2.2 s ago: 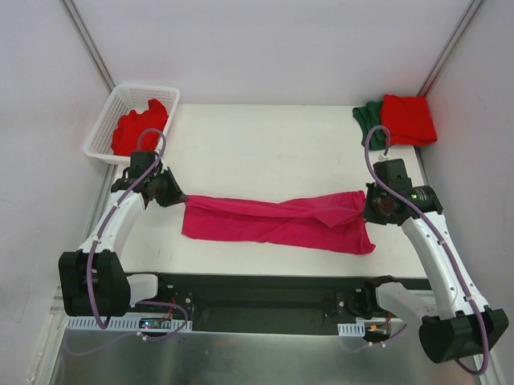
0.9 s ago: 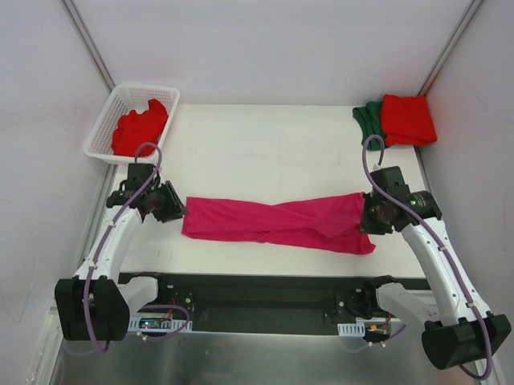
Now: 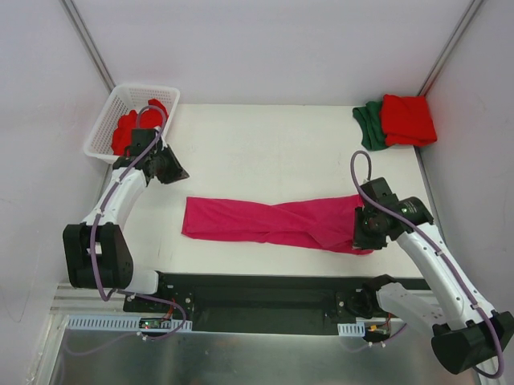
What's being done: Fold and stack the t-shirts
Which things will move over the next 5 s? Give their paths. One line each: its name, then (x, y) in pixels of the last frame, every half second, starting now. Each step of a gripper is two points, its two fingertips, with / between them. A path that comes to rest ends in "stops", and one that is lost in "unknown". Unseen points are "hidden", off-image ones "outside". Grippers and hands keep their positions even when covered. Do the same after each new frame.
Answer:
robot's left gripper: (187, 175)/(189, 174) (197, 173)/(198, 173) (228, 182)/(229, 181) (283, 231)/(285, 231) (302, 257)/(308, 258) (305, 247)/(309, 248) (314, 245)/(320, 248) (318, 249)/(318, 249) (316, 249)/(317, 249) (312, 232)/(313, 233) (317, 227)/(317, 227)
robot's right gripper: (355, 247)/(361, 248) (344, 246)/(365, 249) (331, 247)/(351, 249) (338, 241)/(358, 247) (342, 246)/(361, 254) (347, 249)/(366, 257) (349, 250)/(368, 258) (350, 251)/(369, 259) (347, 252)/(365, 261) (344, 255)/(363, 263) (339, 255)/(356, 262)

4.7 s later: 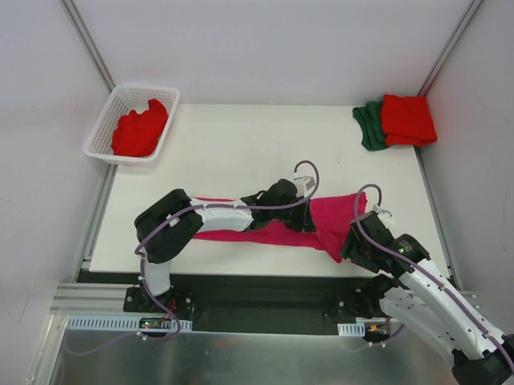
robot's left gripper: (315, 229)/(316, 229) (316, 227)/(316, 227) (314, 226)/(315, 226) (314, 225)/(314, 225) (314, 225)/(314, 226) (314, 225)/(314, 226) (314, 226)/(314, 226) (314, 228)/(314, 228) (310, 225)/(310, 225) (311, 219)/(311, 219) (313, 217)/(313, 217)
robot's right gripper: (342, 254)/(360, 262) (337, 255)/(353, 261) (335, 256)/(347, 260) (335, 259)/(344, 263) (333, 259)/(343, 262) (335, 256)/(339, 258) (339, 255)/(339, 255) (347, 241)/(347, 241) (351, 232)/(351, 232) (348, 223)/(348, 223) (349, 216)/(349, 216)

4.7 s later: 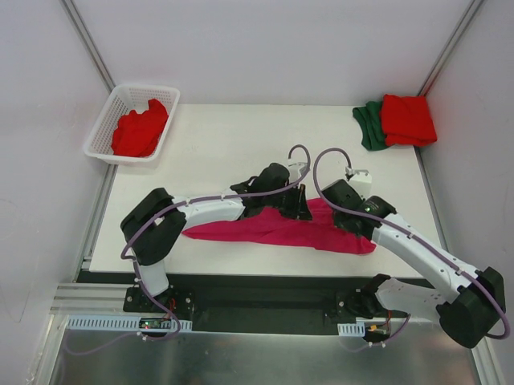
robot's left gripper: (312, 217)/(312, 218) (312, 219)/(312, 219) (309, 226)/(309, 226) (308, 223)/(308, 223) (307, 218)/(308, 218) (304, 221)/(305, 221) (306, 234)/(306, 234) (300, 244)/(314, 246) (304, 242)/(317, 244) (309, 245)/(322, 247) (309, 244)/(323, 246)
robot's right gripper: (347, 219)/(347, 219) (350, 215)/(350, 215) (354, 218)/(354, 218) (349, 215)/(349, 215) (346, 206)/(346, 206) (348, 206)/(348, 206) (356, 222)/(356, 222) (358, 227)/(366, 228) (358, 226)/(368, 228) (349, 244)/(357, 246) (343, 252)/(352, 253)

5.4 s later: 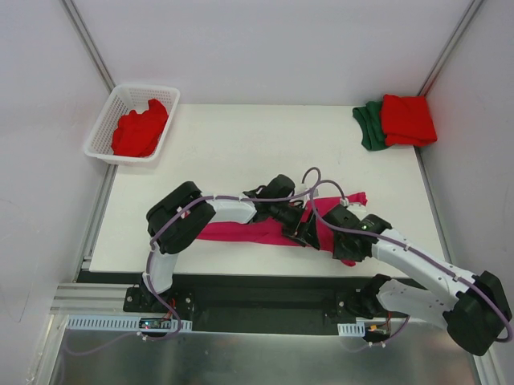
robot's left gripper: (307, 244)/(320, 246) (297, 235)/(310, 236) (297, 235)/(310, 236) (297, 236)/(309, 236) (296, 236)/(309, 236) (296, 234)/(308, 234) (296, 234)/(308, 234) (295, 235)/(307, 235) (294, 236)/(306, 236) (293, 235)/(306, 234) (293, 230)/(305, 232)
robot's right gripper: (340, 257)/(349, 257) (341, 260)/(359, 262) (342, 260)/(350, 261) (345, 261)/(346, 261) (341, 253)/(354, 255) (340, 253)/(340, 253) (342, 245)/(342, 245) (336, 229)/(336, 229) (334, 206)/(334, 206) (331, 197)/(331, 197) (327, 194)/(338, 195)

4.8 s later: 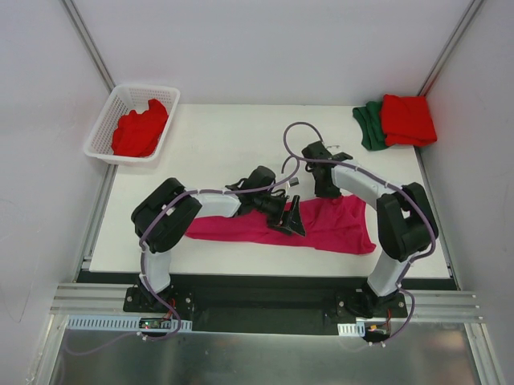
robot's left gripper: (293, 233)/(306, 233) (296, 230)/(310, 234) (306, 220)/(317, 229) (309, 221)/(320, 234) (318, 219)/(330, 235) (327, 221)/(337, 236) (329, 220)/(338, 235) (325, 223)/(334, 238) (327, 226)/(330, 232) (327, 229)/(327, 229) (322, 225)/(322, 226)
robot's right gripper: (327, 196)/(333, 197) (337, 190)/(349, 193) (356, 188)/(371, 193) (358, 194)/(373, 199) (361, 192)/(376, 198) (366, 196)/(381, 203) (370, 197)/(385, 204) (381, 197)/(395, 206) stops

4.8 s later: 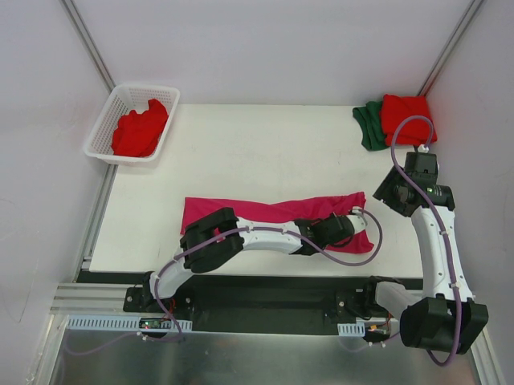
robot's left gripper: (323, 229)/(324, 229) (321, 214)/(322, 214) (317, 211)/(317, 212) (305, 211)/(305, 211) (303, 207)/(303, 208) (298, 208)/(298, 208) (287, 195)/(305, 216) (276, 179)/(297, 198) (306, 204)/(306, 205) (321, 222)/(322, 222) (317, 227)/(317, 228)
robot's right gripper: (378, 197)/(392, 205) (377, 196)/(391, 204) (376, 195)/(390, 204) (374, 195)/(388, 203) (373, 195)/(387, 204) (372, 195)/(386, 204) (369, 195)/(385, 205) (362, 195)/(378, 204) (374, 198)/(374, 198) stops

